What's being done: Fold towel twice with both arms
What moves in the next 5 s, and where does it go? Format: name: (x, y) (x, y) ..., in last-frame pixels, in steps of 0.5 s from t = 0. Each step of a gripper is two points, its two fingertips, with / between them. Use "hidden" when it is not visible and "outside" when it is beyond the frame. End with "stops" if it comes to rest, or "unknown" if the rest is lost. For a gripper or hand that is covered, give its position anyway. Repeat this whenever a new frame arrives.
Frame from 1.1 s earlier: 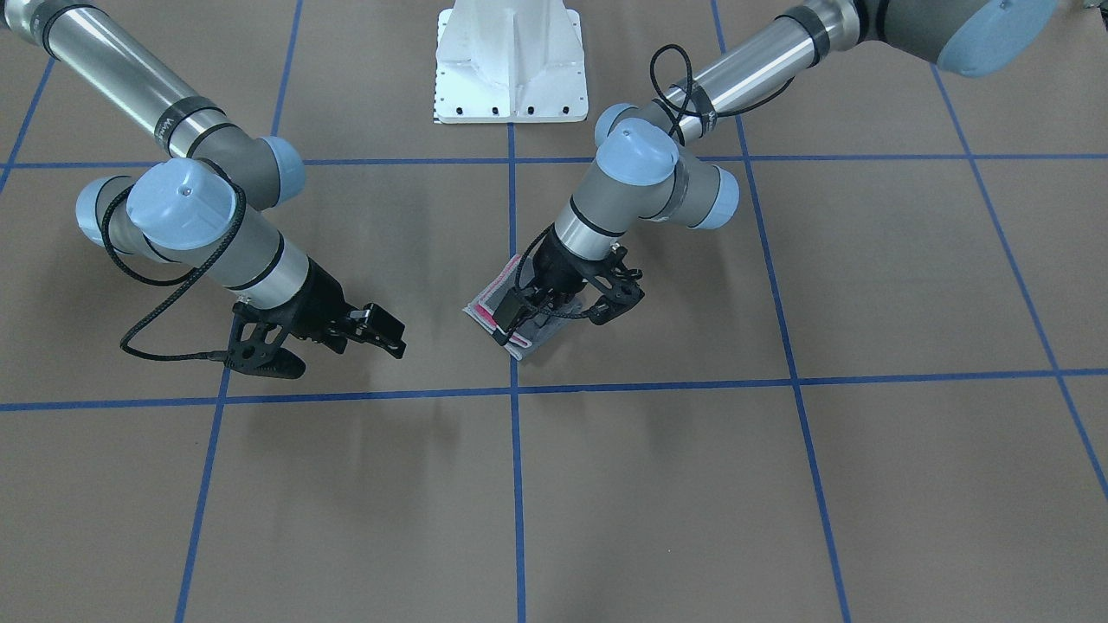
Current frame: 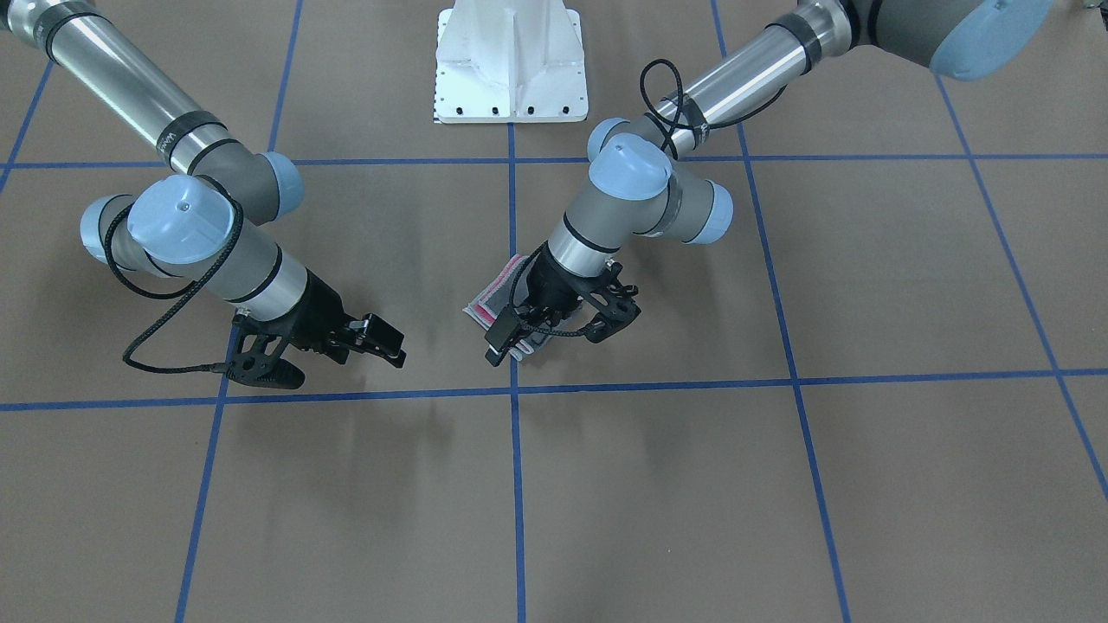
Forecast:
robot's left gripper: (532, 343)/(492, 363) (536, 351)/(496, 371) (543, 330)/(502, 349) (567, 309)/(529, 327) (567, 305)/(529, 323) (572, 307)/(532, 324) (651, 343)/(607, 352) (833, 376)/(782, 374) (1041, 382)/(969, 377) outside/(1033, 332) outside/(1053, 297)
robot's right gripper: (401, 364)/(348, 361) (396, 369)/(342, 367) (372, 379)/(318, 376) (361, 386)/(307, 382) (353, 389)/(298, 385) (331, 393)/(277, 388) (246, 413)/(191, 408) (170, 440)/(99, 442) (38, 443)/outside outside outside

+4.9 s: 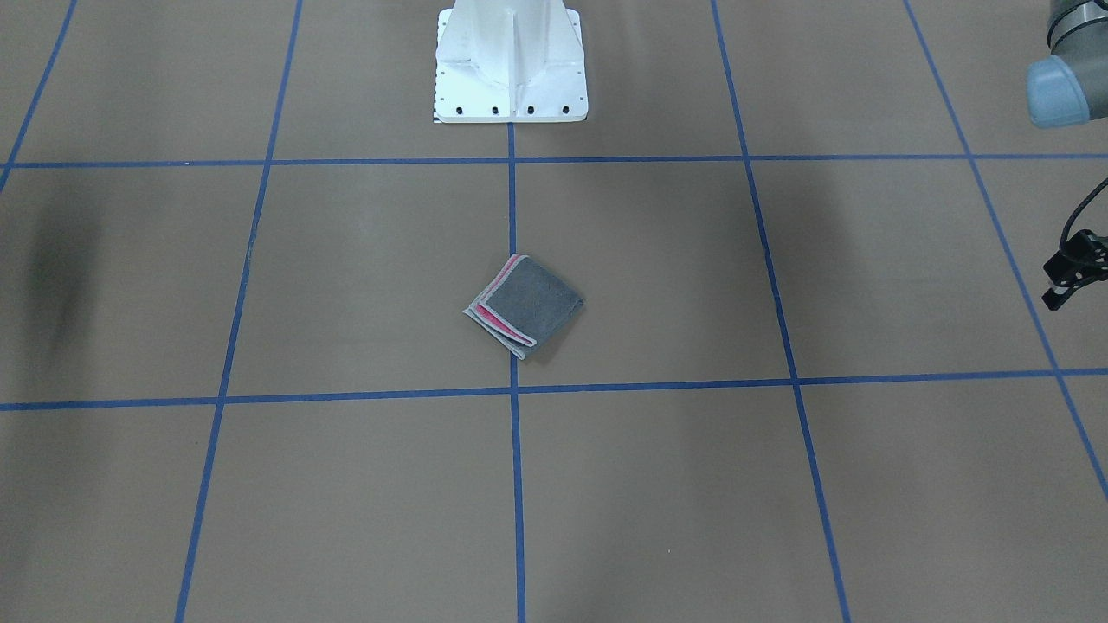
robot's left gripper: outside/(1051, 304) outside/(1078, 267) outside outside outside outside stops

